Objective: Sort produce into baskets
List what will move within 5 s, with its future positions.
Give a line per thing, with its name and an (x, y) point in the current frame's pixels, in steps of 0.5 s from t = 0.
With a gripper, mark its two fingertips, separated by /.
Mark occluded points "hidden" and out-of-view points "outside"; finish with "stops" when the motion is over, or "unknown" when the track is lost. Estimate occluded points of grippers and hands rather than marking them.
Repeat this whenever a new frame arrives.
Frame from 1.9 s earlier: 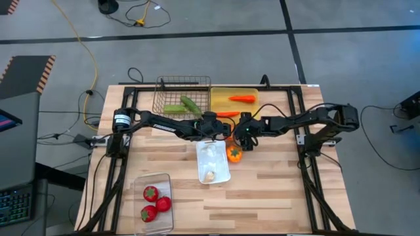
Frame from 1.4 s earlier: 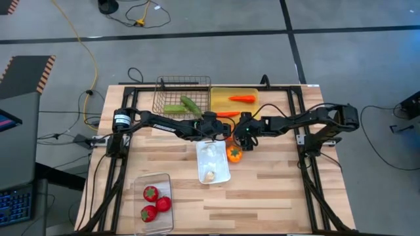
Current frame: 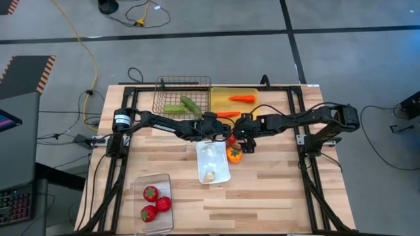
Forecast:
red-orange bell pepper: (231, 139) (232, 138) (232, 138) (232, 138) (232, 138) (234, 136) (239, 131) (244, 127) (245, 129) (244, 132) (243, 134)
robot's left gripper: (217, 124)/(229, 126) (217, 124)/(229, 126) (217, 124)/(229, 126) (217, 124)/(229, 126) (213, 124)/(226, 127) (213, 124)/(226, 127) (214, 121)/(226, 127) (222, 121)/(233, 129) (236, 124)/(242, 140) (241, 126)/(246, 143) (242, 126)/(247, 141)
robot's right gripper: (239, 143)/(239, 127) (235, 142)/(239, 127) (232, 142)/(239, 130) (229, 141)/(237, 129) (227, 141)/(235, 130) (229, 141)/(236, 131) (236, 137)/(242, 126) (241, 133)/(246, 120) (246, 133)/(249, 120) (246, 141)/(245, 126) (245, 143)/(243, 127)

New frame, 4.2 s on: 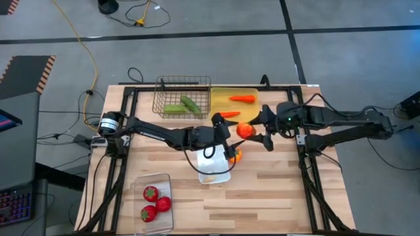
red-orange bell pepper: (245, 130) (244, 133) (243, 134) (243, 134) (243, 133) (242, 132) (227, 141) (190, 164) (161, 184) stops
robot's left gripper: (239, 123)/(245, 140) (242, 125)/(247, 142) (242, 127)/(247, 140) (242, 127)/(247, 140) (242, 127)/(247, 140) (242, 126)/(247, 139) (234, 130)/(238, 143) (183, 167)/(189, 177) (150, 185)/(158, 194) (150, 183)/(159, 194) (152, 181)/(163, 193)
robot's right gripper: (247, 138)/(247, 124) (246, 142)/(244, 127) (244, 144)/(242, 128) (244, 143)/(243, 127) (244, 143)/(243, 126) (246, 139)/(244, 121) (255, 135)/(254, 116) (254, 137)/(253, 120) (249, 140)/(249, 123) (249, 140)/(249, 123) (248, 149)/(247, 133)

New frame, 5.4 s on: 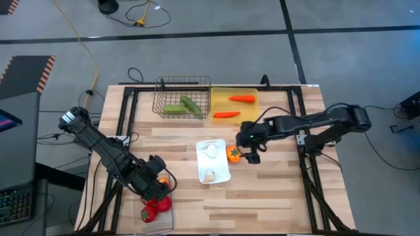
orange bell pepper: (234, 154) (232, 153) (230, 153) (228, 151) (226, 149) (224, 147) (198, 164) (172, 182) (157, 191) (158, 192) (156, 194)
robot's left gripper: (157, 177)/(168, 189) (159, 175)/(170, 187) (161, 172)/(172, 184) (168, 162)/(179, 174) (175, 153)/(186, 166) (177, 144)/(188, 157) (168, 124)/(180, 136) (165, 111)/(177, 124) (162, 107)/(174, 120) (155, 104)/(165, 118) (156, 109)/(164, 125)
robot's right gripper: (240, 156)/(238, 140) (234, 161)/(232, 146) (234, 161)/(232, 147) (235, 160)/(233, 147) (236, 157)/(234, 144) (229, 153)/(227, 139) (215, 168)/(211, 152) (182, 189)/(178, 173) (162, 198)/(159, 183) (162, 198)/(159, 182) (168, 194)/(163, 174)

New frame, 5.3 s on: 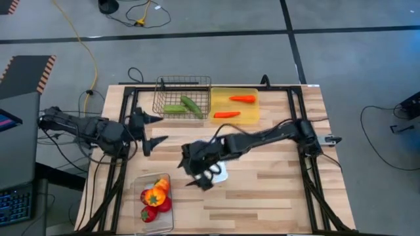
robot's left gripper: (163, 118)/(168, 134) (164, 122)/(167, 138) (163, 124)/(166, 140) (161, 123)/(165, 138) (160, 122)/(164, 137) (160, 123)/(164, 139) (160, 123)/(164, 140) (163, 131)/(164, 148) (163, 124)/(165, 140) stops
robot's right gripper: (185, 184)/(178, 166) (211, 153)/(208, 135) (244, 138)/(246, 121) (261, 134)/(264, 118) (263, 131)/(267, 118) (262, 136)/(264, 122) (261, 137)/(264, 122) (259, 140)/(261, 125) stops

